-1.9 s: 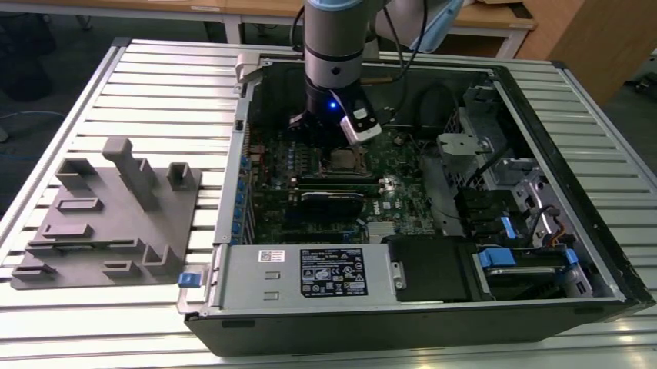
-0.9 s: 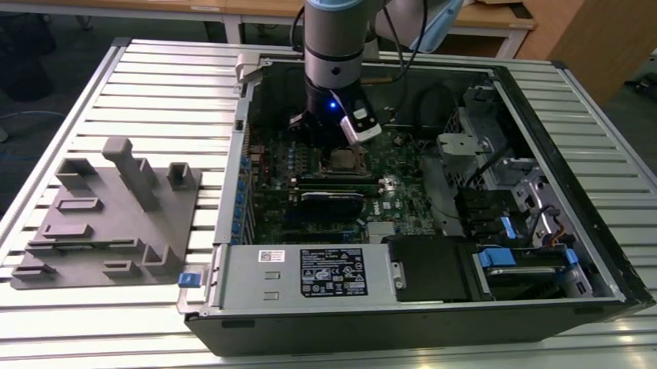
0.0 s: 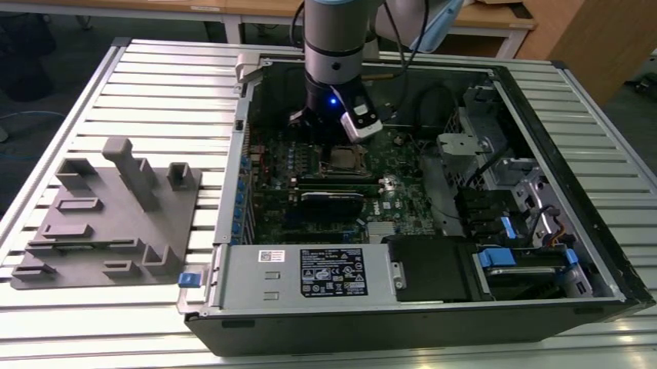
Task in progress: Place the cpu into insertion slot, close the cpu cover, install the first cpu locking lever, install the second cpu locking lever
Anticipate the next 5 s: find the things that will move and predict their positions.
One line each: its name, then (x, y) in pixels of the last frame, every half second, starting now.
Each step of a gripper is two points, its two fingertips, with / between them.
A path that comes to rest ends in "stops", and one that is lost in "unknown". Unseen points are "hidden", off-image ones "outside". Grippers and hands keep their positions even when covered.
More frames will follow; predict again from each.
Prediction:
gripper: (327, 157)/(326, 157) (327, 154)/(327, 154) (328, 150)/(327, 150) (328, 149)/(327, 149) (330, 149)/(330, 149) (335, 149)/(335, 149) (341, 150)/(341, 150) stops

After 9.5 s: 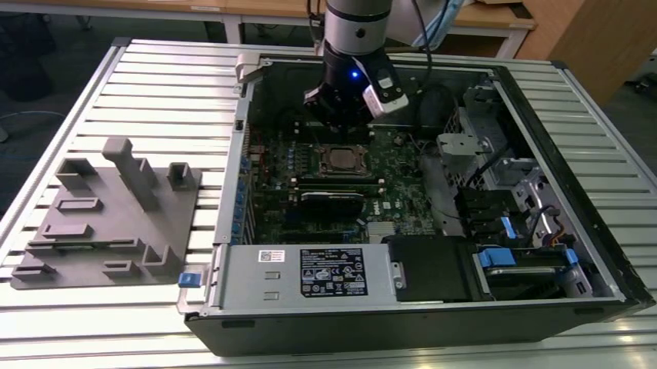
gripper: (342, 140)/(342, 140) (342, 140)/(341, 140) (337, 140)/(337, 140) (332, 140)/(332, 140) (327, 140)/(326, 140) (319, 140)/(319, 140) (315, 140)/(314, 140) (315, 140)/(314, 140) (315, 138)/(314, 138) (310, 138)/(310, 138) (307, 136)/(306, 136)

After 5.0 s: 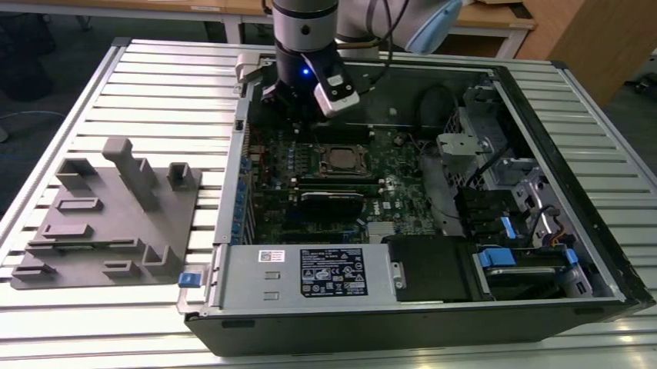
second metal cpu locking lever: (312, 135) (312, 135) (312, 135) (312, 135) (312, 135) (312, 135) (314, 135) (319, 134) (326, 135) (333, 135) (338, 135)
gripper: (307, 136)/(306, 136) (304, 132)/(303, 132) (302, 129)/(302, 129) (301, 127)/(301, 127) (301, 123)/(301, 123) (301, 118)/(301, 118) (302, 118)/(302, 118) (310, 118)/(310, 118) (321, 119)/(320, 119) stops

